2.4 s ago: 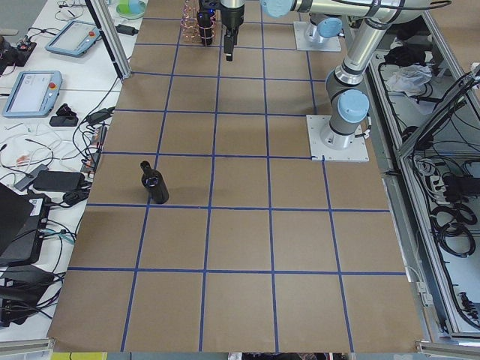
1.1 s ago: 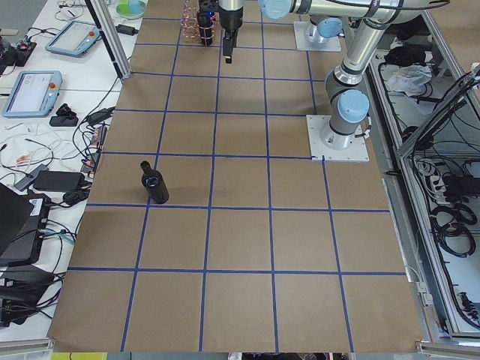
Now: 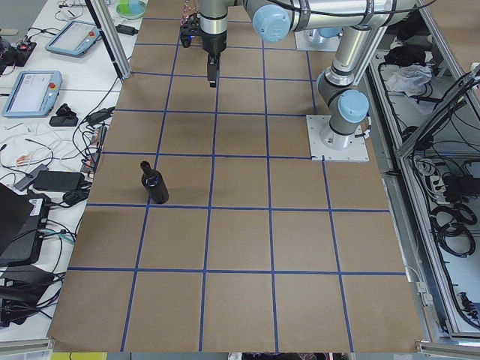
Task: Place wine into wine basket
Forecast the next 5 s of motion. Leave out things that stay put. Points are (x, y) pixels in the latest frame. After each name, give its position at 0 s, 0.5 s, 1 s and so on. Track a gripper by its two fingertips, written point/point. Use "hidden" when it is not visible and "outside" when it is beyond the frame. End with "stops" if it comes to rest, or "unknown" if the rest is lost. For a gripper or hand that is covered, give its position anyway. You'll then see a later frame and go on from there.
robot's left gripper: (213, 87)/(215, 70) (191, 121)/(195, 101) (173, 155)/(178, 133) (159, 172)/(165, 150) (151, 178)/(157, 156) (147, 180)/(153, 158) (144, 180)/(151, 158) (145, 181)/(151, 161) (146, 179)/(150, 165) (148, 175)/(150, 167) (151, 167)/(154, 159)

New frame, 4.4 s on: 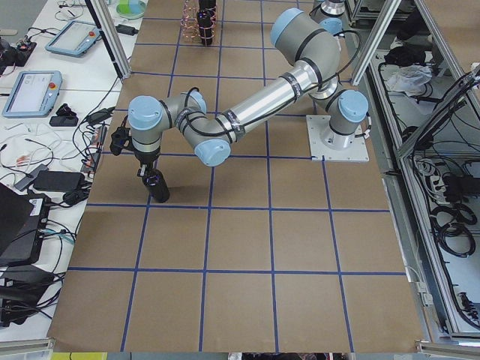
dark wine bottle: (155, 183) (159, 178) (171, 152) (184, 124) (196, 98) (204, 87) (213, 75) (218, 73) (220, 76) stops
robot's left gripper: (147, 175)/(150, 167) (151, 170)/(153, 162) (161, 134)/(163, 127) (177, 101)/(178, 94) (197, 74)/(197, 68) (209, 59)/(209, 53) (213, 57)/(212, 52) (217, 61)/(217, 56) stops

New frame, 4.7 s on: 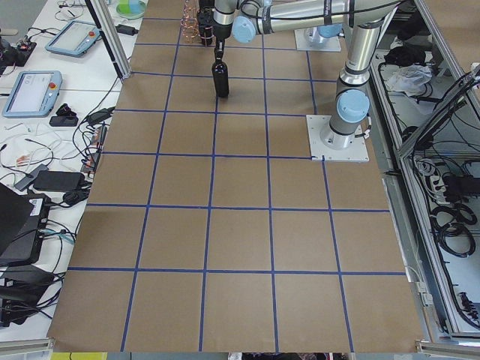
robot's left gripper: (218, 63)/(218, 59) (219, 63)/(219, 54) (223, 54)/(224, 41) (215, 52)/(217, 38) (218, 59)/(220, 44) (222, 61)/(223, 46) (226, 61)/(226, 45) (228, 64)/(228, 49) (228, 64)/(228, 49) (228, 65)/(229, 50) (228, 67)/(229, 53)
robot's right gripper: outside outside outside outside outside outside (226, 15)/(229, 5) (228, 28)/(230, 18) (224, 51)/(226, 40) (221, 59)/(223, 48) (222, 63)/(223, 55)

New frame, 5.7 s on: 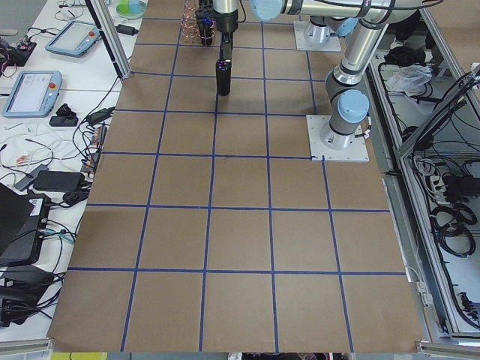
dark wine bottle: (223, 75) (222, 52) (219, 31) (213, 17) (208, 5) (207, 9) (207, 13) (207, 17) stops
robot's left gripper: (229, 67)/(229, 53) (230, 62)/(230, 47) (233, 57)/(233, 42) stops
robot's right gripper: (224, 58)/(224, 54) (222, 33)/(222, 29) outside outside outside outside outside outside outside outside outside

